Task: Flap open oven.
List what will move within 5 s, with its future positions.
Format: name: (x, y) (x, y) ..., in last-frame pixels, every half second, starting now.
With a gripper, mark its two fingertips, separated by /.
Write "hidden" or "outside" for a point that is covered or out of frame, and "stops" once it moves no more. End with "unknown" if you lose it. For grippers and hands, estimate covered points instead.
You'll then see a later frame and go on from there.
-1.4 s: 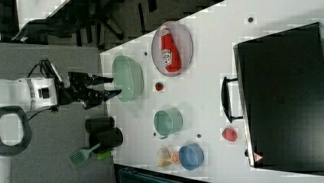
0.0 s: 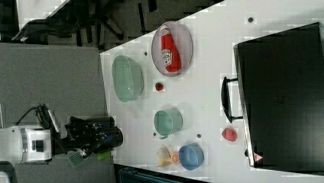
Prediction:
oven door with black handle: (245, 99) (245, 99) (245, 99) (245, 99) (245, 99) (245, 99) (244, 99) (242, 99) (236, 98) stops
black two-finger gripper: (114, 123)/(118, 132) (143, 121)/(147, 127) (173, 116)/(178, 120) (199, 109)/(204, 112) (215, 106)/(219, 109) (231, 103)/(235, 106) (238, 102)/(241, 103) (235, 102)/(237, 102) (221, 99)/(224, 100) (214, 98)/(217, 98) (217, 100)/(220, 99)

